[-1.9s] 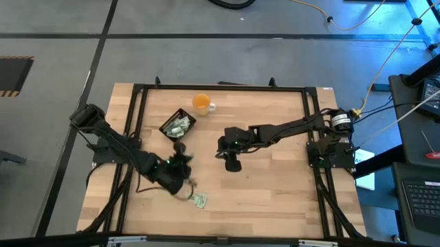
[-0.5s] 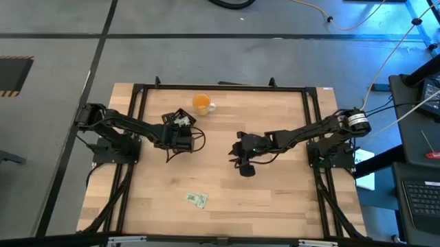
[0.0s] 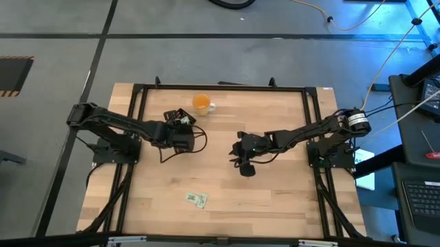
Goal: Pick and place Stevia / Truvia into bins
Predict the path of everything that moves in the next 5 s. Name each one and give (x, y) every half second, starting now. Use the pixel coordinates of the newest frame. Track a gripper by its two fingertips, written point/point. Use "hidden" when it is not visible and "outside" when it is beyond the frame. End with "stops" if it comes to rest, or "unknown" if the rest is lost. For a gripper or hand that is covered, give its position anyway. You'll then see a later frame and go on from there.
green sweetener packet: (193, 198) (193, 198) (193, 198) (193, 198) hidden hidden hidden hidden hidden (178, 126) (178, 126)
robot's left gripper: (182, 125)/(184, 129) (196, 172)/(195, 176) (193, 192)/(192, 196) (190, 194)/(189, 196) (188, 183)/(187, 183) (179, 133)/(179, 133) (177, 124)/(177, 124) (176, 126)/(176, 126) (177, 122)/(179, 125) (203, 150)/(203, 154) (206, 185)/(204, 191)

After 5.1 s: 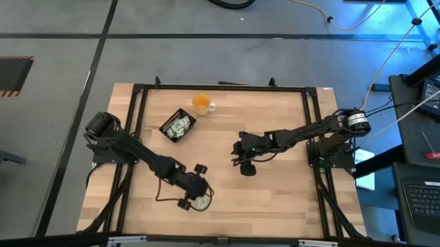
green sweetener packet: (202, 200) (202, 200) (202, 200) (193, 167) (183, 127) (182, 123) (183, 123) (184, 123) stops
robot's left gripper: (206, 189)/(204, 195) (204, 193)/(203, 198) (202, 195)/(202, 195) (194, 156)/(194, 157) (180, 123)/(180, 123) (177, 123)/(177, 123) (176, 126)/(177, 127) (178, 123)/(179, 125) (175, 128)/(177, 130) (178, 125)/(180, 127) (181, 120)/(182, 122)
robot's right gripper: (232, 160)/(232, 154) (232, 160)/(232, 154) (232, 160)/(232, 154) (231, 158)/(231, 152) (232, 158)/(232, 152) (232, 157)/(232, 151) (232, 157)/(232, 151) (232, 157)/(232, 151) (232, 157)/(232, 151) (232, 157)/(232, 151) (242, 153)/(242, 147)

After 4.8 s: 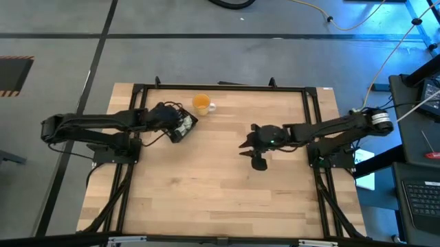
robot's right gripper: (239, 154)/(239, 148) (243, 152)/(243, 145) (244, 151)/(244, 144) (257, 137)/(258, 131) (268, 138)/(268, 132) (275, 139)/(275, 133) (279, 139)/(279, 133) (277, 139)/(276, 133) (274, 139)/(274, 134) (274, 137)/(275, 131) (276, 127)/(278, 122)

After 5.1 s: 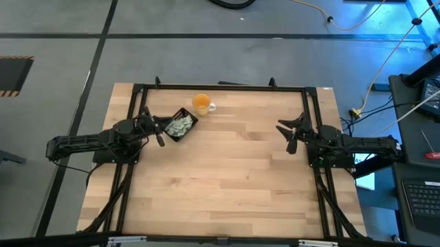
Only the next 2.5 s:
robot's left gripper: (173, 119)/(174, 120) (167, 110)/(168, 111) stops

